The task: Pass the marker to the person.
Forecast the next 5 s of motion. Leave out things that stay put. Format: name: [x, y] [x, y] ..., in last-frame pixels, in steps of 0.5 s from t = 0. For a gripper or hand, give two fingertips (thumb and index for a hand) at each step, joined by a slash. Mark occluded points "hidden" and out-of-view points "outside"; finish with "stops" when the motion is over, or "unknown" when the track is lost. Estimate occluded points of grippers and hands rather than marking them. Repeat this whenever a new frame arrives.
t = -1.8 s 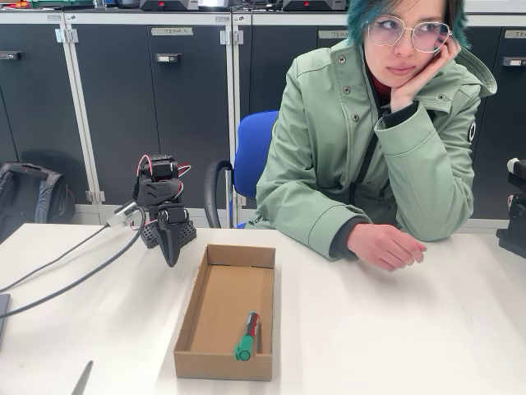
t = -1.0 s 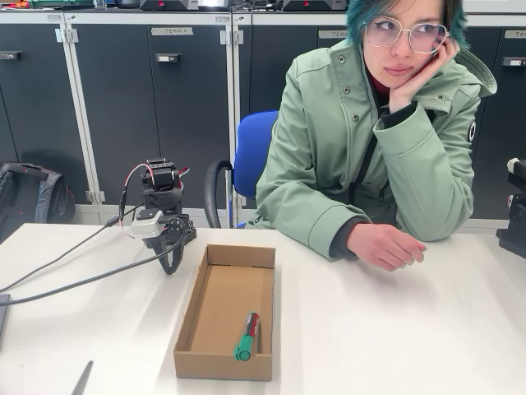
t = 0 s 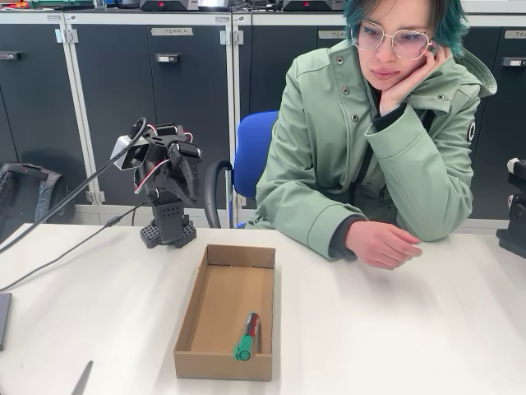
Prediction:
marker with green cap: [247, 337] [247, 337] [247, 337] [247, 337] [247, 337] [247, 337] [247, 337] [246, 337] [249, 337] [259, 338] [265, 339]
hand on the left: [408, 242]/[421, 242] [398, 216]/[441, 214] [359, 246]/[398, 268] [335, 268]/[366, 309] [332, 264]/[365, 306] stops
gripper: [197, 203]/[197, 202] [222, 219]/[222, 219] [237, 300]/[237, 300] [240, 330]/[249, 326] [251, 317]/[265, 312] [248, 312]/[266, 307] [245, 318]/[264, 313] [244, 335]/[263, 330] [245, 332]/[246, 331] [245, 334]/[259, 330] [251, 342]/[271, 335]

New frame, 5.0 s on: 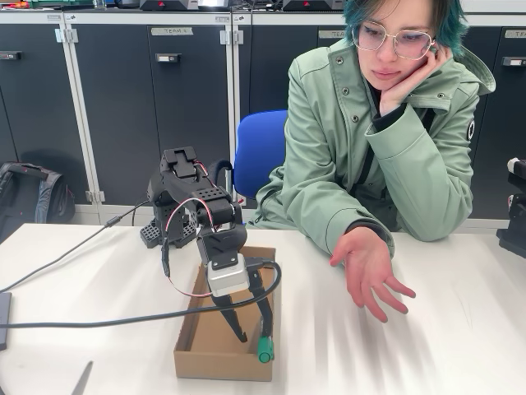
marker with green cap: [265, 339] [250, 337] [245, 336] [247, 297] [256, 254] [272, 208] [291, 168] [326, 155] [348, 169] [351, 174] [339, 190]
grey USB hub: [2, 321] [2, 321] [2, 321] [2, 321] [7, 319] [16, 315] [29, 311] [56, 305] [69, 303] [69, 303] [58, 305]
gripper: [251, 342]/[271, 335] [250, 351]/[268, 346] [249, 350]/[254, 348] [253, 327]/[258, 325] [254, 260]/[259, 258] [263, 216]/[267, 214] [305, 177]/[308, 173] [341, 154]/[342, 152] [362, 170]/[363, 167] [362, 174]/[365, 172] [350, 190]/[353, 187]

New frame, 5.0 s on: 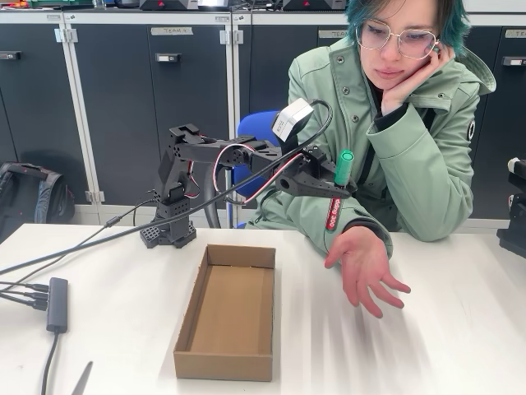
marker with green cap: [339, 190] [341, 196] [342, 211] [340, 222] [334, 226] [329, 230] [337, 235] [366, 244] [395, 253] [499, 257] [512, 262]
grey USB hub: [58, 305] [55, 305] [43, 308] stops
hand on the left: [325, 267]/[357, 306] [324, 267]/[355, 304] [287, 259]/[311, 296] [266, 254]/[287, 290] [269, 252]/[291, 286] [271, 251]/[294, 281] [288, 247]/[315, 278] [328, 238]/[360, 276] [367, 229]/[405, 273] [480, 248]/[505, 261] [488, 263]/[519, 267]
hand on the right: [431, 58]/[440, 43] [431, 58]/[440, 43] [431, 58]/[441, 43] [431, 58]/[441, 43] [430, 58]/[439, 44] [428, 59]/[437, 45] [427, 59]/[436, 46] [427, 60]/[436, 46] [427, 60]/[436, 47] [440, 59]/[455, 45] [460, 59]/[477, 45]
gripper: [350, 190]/[353, 187] [352, 197]/[354, 193] [357, 223]/[360, 218] [350, 242]/[352, 237] [352, 240]/[355, 236] [341, 244]/[344, 241] [332, 240]/[335, 237] [329, 242]/[333, 239] [329, 242]/[353, 221] [329, 242]/[354, 221] [334, 226]/[357, 202]

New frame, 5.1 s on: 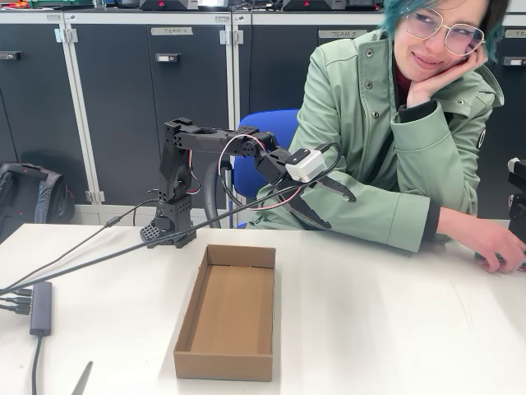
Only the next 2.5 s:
marker with green cap: [511, 263] [405, 237] [314, 226] [295, 238] [236, 266] [220, 279]
hand on the left: [485, 265]/[519, 268] [390, 235]/[410, 235] [307, 219]/[319, 227] [293, 233]/[304, 244] [251, 264]/[246, 279] [246, 271]/[230, 290]
hand on the right: [464, 59]/[482, 44] [444, 60]/[456, 45] [430, 62]/[438, 47] [426, 63]/[433, 49] stops
gripper: [333, 225]/[356, 201] [316, 236]/[341, 216] stops

